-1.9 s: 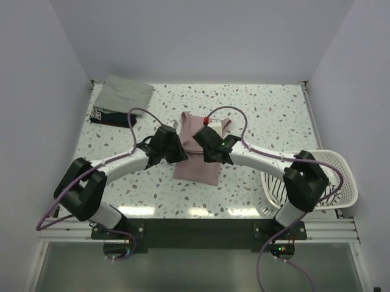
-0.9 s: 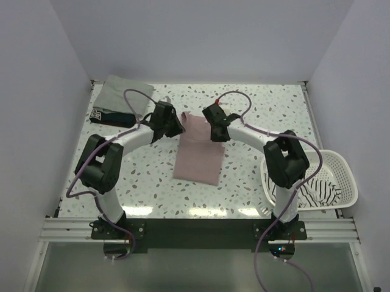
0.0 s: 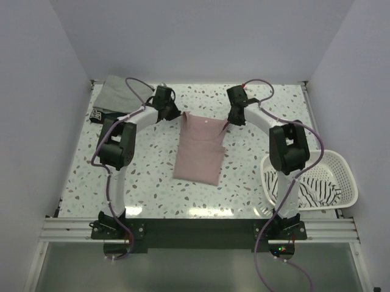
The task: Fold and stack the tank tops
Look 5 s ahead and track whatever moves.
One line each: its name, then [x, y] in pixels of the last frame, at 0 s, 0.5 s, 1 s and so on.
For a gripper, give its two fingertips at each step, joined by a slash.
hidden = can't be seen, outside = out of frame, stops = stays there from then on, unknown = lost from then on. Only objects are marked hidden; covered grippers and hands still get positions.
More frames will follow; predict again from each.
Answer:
pink tank top: [200, 149] [200, 149] [200, 149] [200, 147] [201, 145] [201, 144] [202, 142] [202, 142] [201, 147] [199, 154] [197, 161]
robot's left gripper: [179, 115]/[181, 114] [187, 118]/[188, 117] [188, 119]/[189, 118] [186, 117]/[187, 116] [187, 109]/[194, 105] [174, 111]/[183, 106] [166, 172]/[177, 168] [172, 169]/[179, 166] [176, 169]/[182, 166] [178, 176]/[178, 176] [175, 186]/[175, 186]
robot's right gripper: [234, 123]/[235, 123] [228, 122]/[229, 122] [225, 122]/[225, 122] [222, 121]/[223, 121] [221, 112]/[224, 113] [228, 118]/[234, 119] [222, 170]/[230, 171] [218, 172]/[225, 175] [213, 172]/[219, 175] [215, 180]/[215, 180] [215, 195]/[215, 195]

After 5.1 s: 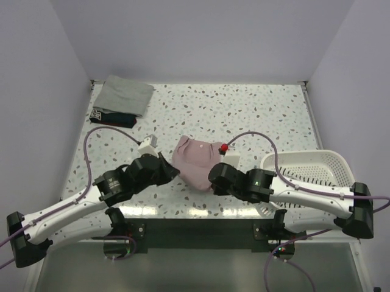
pink tank top: [197, 162] [195, 160] [193, 158] [193, 158] [193, 158] [186, 158] [177, 158] [179, 158] [181, 158] stops
robot's left gripper: [178, 172]/[178, 172] [180, 145]/[180, 145] [171, 134]/[182, 129] [179, 145]/[179, 144] [175, 158]/[175, 158] [188, 134]/[188, 134] [181, 111]/[191, 108] [153, 167]/[164, 158] [162, 171]/[172, 161] [161, 170]/[170, 161] [162, 170]/[168, 163]
robot's right gripper: [213, 185]/[213, 185] [220, 157]/[220, 157] [212, 136]/[225, 138] [203, 153]/[209, 152] [208, 167]/[213, 167] [198, 175]/[203, 176] [178, 168]/[183, 169] [180, 160]/[187, 158] [180, 180]/[184, 177] [189, 182]/[190, 182] [175, 181]/[181, 176]

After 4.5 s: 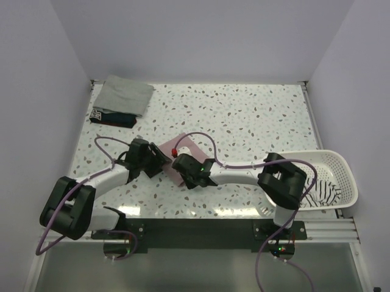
pink tank top: [182, 159] [183, 159] [183, 157] [183, 157] [183, 156] [182, 157] [175, 143] [167, 126] [158, 112] [149, 100] [149, 94]
robot's left gripper: [161, 170]/[170, 161] [161, 170]/[168, 163] [164, 167]/[169, 161] [161, 169]/[170, 160] [164, 168]/[170, 162] [167, 164]/[169, 163] [166, 145]/[167, 145] [154, 119]/[155, 119] [148, 90]/[149, 91] [140, 79]/[140, 79] [143, 76]/[144, 76]
robot's right gripper: [189, 182]/[190, 182] [177, 181]/[183, 176] [173, 186]/[180, 178] [178, 180]/[178, 180] [174, 177]/[174, 177] [174, 177]/[174, 177] [170, 176]/[184, 168] [181, 156]/[197, 149] [183, 158]/[200, 151] [182, 161]/[197, 155] [180, 160]/[196, 154]

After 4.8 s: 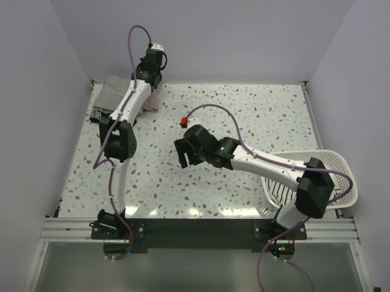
pink tank top: [149, 96] [150, 90] [133, 86] [121, 93] stops
black-and-white striped tank top: [302, 190] [302, 190] [302, 190] [302, 190] [302, 190] [302, 190] [302, 190] [301, 187] [298, 172] [284, 144] [237, 149]
robot's left gripper: [143, 76]/[143, 76] [143, 74]/[143, 74] [118, 75]/[120, 75] [100, 102]/[107, 98] [105, 85]/[114, 81] [175, 128]/[186, 128] [190, 154]/[199, 158] [188, 157]/[196, 162] [186, 158]/[195, 164] [180, 143]/[190, 148] [157, 130]/[171, 131]
robot's right gripper: [180, 160]/[196, 154] [180, 160]/[196, 154] [179, 162]/[194, 155] [178, 162]/[193, 156] [180, 161]/[195, 155] [227, 143]/[247, 144] [285, 161]/[301, 173] [284, 176]/[293, 187] [300, 158]/[300, 158] [298, 71]/[298, 71] [184, 83]/[184, 83]

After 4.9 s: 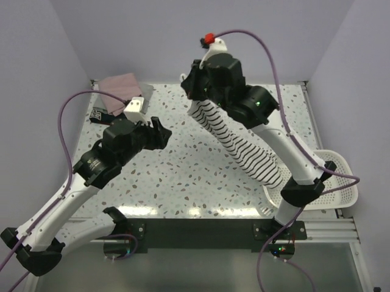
black-and-white striped tank top: [239, 146] [226, 170] [227, 170] [223, 165] [201, 144] [197, 137] [196, 136] [195, 136] [193, 137] [184, 140] [191, 147]
robot's left gripper: [157, 130]/[171, 131] [157, 154]/[172, 153] [176, 166]/[190, 165] [187, 153]/[187, 153] [173, 101]/[176, 99] [166, 118]/[175, 113] [181, 151]/[190, 149] [180, 162]/[187, 160] [174, 157]/[181, 155] [162, 154]/[170, 151] [161, 169]/[165, 167]
robot's right gripper: [184, 83]/[184, 83] [188, 151]/[199, 149] [201, 151]/[219, 149] [210, 160]/[226, 157] [220, 157]/[237, 155] [226, 155]/[239, 155] [228, 161]/[236, 161] [221, 130]/[221, 130] [179, 99]/[179, 99] [225, 115]/[225, 115] [240, 152]/[240, 152]

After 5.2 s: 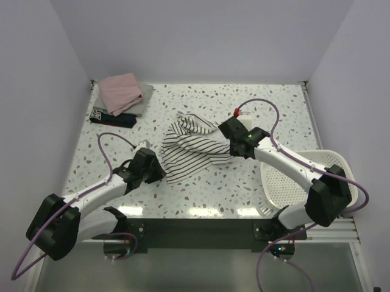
black-and-white striped tank top: [192, 148] [192, 148] [192, 148] [193, 146] [195, 127] [198, 119] [177, 116] [193, 126] [208, 137] [208, 143] [208, 145]
robot's left gripper: [160, 175]/[165, 173] [164, 177]/[170, 175] [170, 176]/[173, 174] [163, 169]/[163, 169] [136, 105]/[136, 105] [115, 67]/[115, 67] [146, 38]/[146, 38] [125, 37]/[125, 37] [162, 169]/[162, 169] [157, 173]/[157, 173] [155, 172]/[155, 172]
robot's right gripper: [239, 151]/[239, 151] [239, 150]/[239, 150] [241, 150]/[241, 150] [239, 144]/[239, 144] [252, 101]/[252, 101] [288, 71]/[288, 71] [218, 55]/[218, 55] [238, 57]/[238, 57] [245, 175]/[245, 175] [251, 184]/[251, 184] [255, 185]/[255, 185]

